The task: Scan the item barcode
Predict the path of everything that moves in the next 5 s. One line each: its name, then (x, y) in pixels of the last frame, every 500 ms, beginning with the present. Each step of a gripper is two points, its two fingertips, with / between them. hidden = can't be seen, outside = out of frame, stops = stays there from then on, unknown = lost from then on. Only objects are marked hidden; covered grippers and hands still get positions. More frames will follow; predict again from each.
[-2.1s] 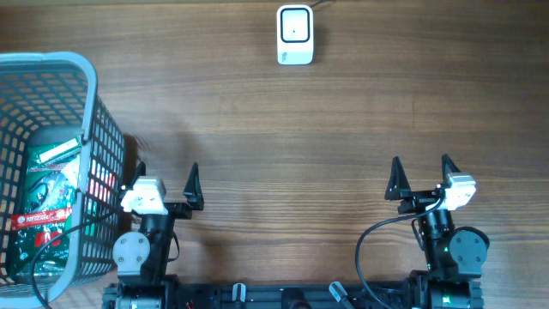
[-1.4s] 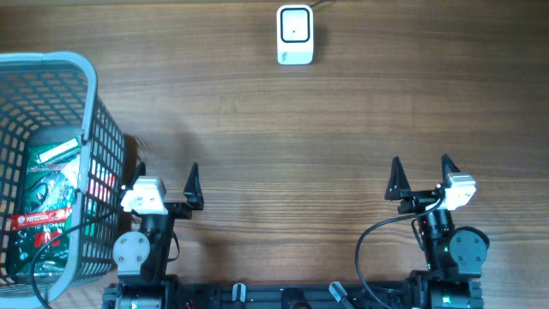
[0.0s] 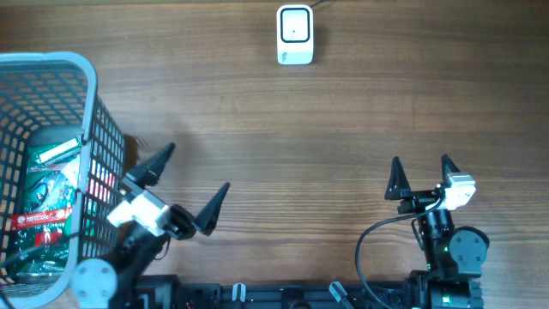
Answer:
small jar with green lid: (93, 220) (93, 220) (93, 220) (92, 221) (91, 223) hidden hidden (93, 145) (226, 120) (258, 149) (258, 149)
robot's left gripper: (165, 142)/(215, 175) (116, 51)/(170, 51) outside (37, 235)/(47, 187) (56, 249)/(67, 206) (81, 258)/(90, 217) (80, 244)/(84, 218) (7, 132)/(7, 93) (239, 116)/(270, 100) (257, 129)/(296, 111) (201, 101)/(243, 79)

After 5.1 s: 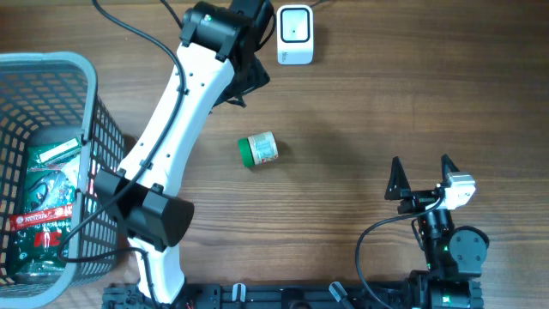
robot's left gripper: (200, 101)/(243, 82) (222, 124)/(242, 82) (246, 169)/(244, 133) (231, 183)/(237, 153) (241, 182)/(238, 147) (250, 176)/(251, 139) (246, 169)/(247, 146) (176, 130)/(192, 107) (196, 125)/(220, 113) (205, 134)/(242, 117) (10, 159)/(7, 95)

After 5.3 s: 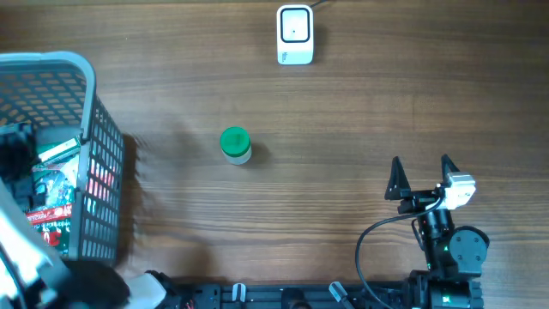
small red and white packet: (101, 183) (101, 183) (101, 183) (101, 183) (101, 183) (103, 177) (116, 137) (264, 147) (294, 155) stops
robot's left gripper: (26, 196)/(20, 144) (84, 200)/(100, 160) (80, 201)/(96, 165) (77, 208)/(96, 170) (76, 202)/(93, 167) (87, 198)/(94, 184) (45, 129)/(52, 105) (268, 131)/(287, 123) (257, 136)/(298, 122) (22, 153)/(38, 93) (93, 228)/(87, 187)

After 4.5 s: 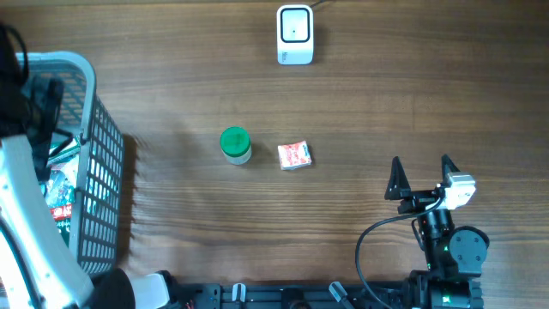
teal wipes pack: (81, 176) (81, 176) (81, 182) (81, 191) (81, 190) (83, 185) (83, 181) (67, 117) (323, 126) (326, 157) (326, 157)
red Nescafe stick sachet: (42, 218) hidden hidden (50, 234) (50, 234) (48, 234) (48, 234) (47, 238) stops
robot's left gripper: (22, 153)/(38, 93) (93, 228)/(87, 187) (86, 207)/(86, 206) (16, 180)/(16, 178) (61, 227)/(56, 183) (76, 230)/(74, 189) (85, 191)/(85, 191) (48, 138)/(48, 137) (295, 122)/(295, 121) (307, 146)/(331, 135) (334, 155)/(335, 154)

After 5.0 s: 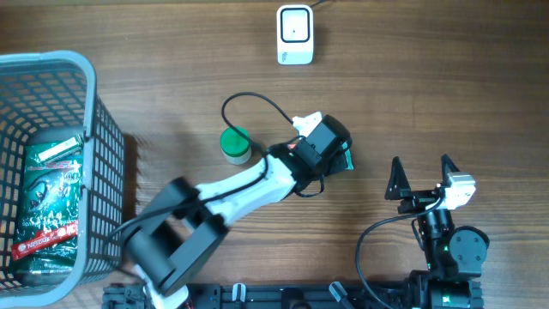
small red and white packet: (294, 155) hidden (287, 160) (284, 160) hidden hidden hidden (284, 160) stops
teal wipes pack: (326, 157) (331, 152) (338, 160) (339, 160) (338, 162) (337, 164) (335, 165) stops
slim green and white box: (59, 149) (59, 149) (59, 149) (59, 149) (59, 149) (59, 149) (59, 149) hidden (59, 147) (58, 139) (55, 135)
red Nescafe stick sachet: (45, 240) (45, 240) (45, 240) (45, 240) (45, 240) (45, 240) (45, 240) hidden (42, 239) (28, 234) (29, 235)
grey plastic basket: (51, 176) (51, 176) (51, 176) (51, 176) (51, 176) (51, 176) (51, 176) (51, 176) (49, 174) (44, 168) (43, 166)
robot's left gripper: (334, 155)/(335, 154) (338, 145)/(339, 145) (311, 151)/(311, 151) (325, 138)/(325, 138) (336, 189)/(336, 189) (337, 165)/(337, 165) (311, 153)/(315, 152) outside/(15, 88) (27, 179)/(19, 138) (56, 172)/(54, 136) (60, 163)/(60, 158)

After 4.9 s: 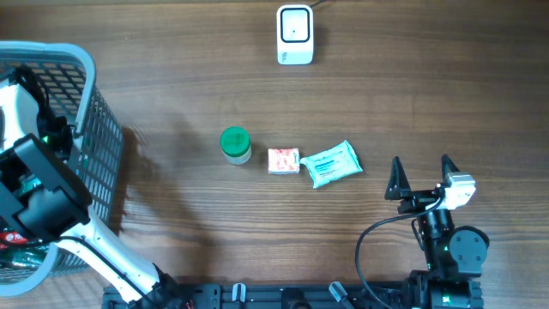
slim green and white box: (58, 136) (39, 131) (229, 121) (312, 143) stops
red Nescafe stick sachet: (29, 235) hidden (27, 234) (27, 234) (27, 234) hidden hidden hidden (29, 230) hidden (21, 185)
green 3M gloves bag: (43, 202) (43, 202) (43, 202) (43, 202) (43, 202) (43, 202) (43, 202) (43, 202) (43, 202) (41, 207) (47, 180)
robot's left gripper: (60, 165)/(59, 156) (14, 145)/(12, 138) (244, 104)/(249, 98) (302, 151)/(312, 143) (153, 84)/(189, 35) outside (48, 246)/(47, 209) (52, 247)/(53, 217) (32, 252)/(33, 211) (27, 236)/(27, 231) outside

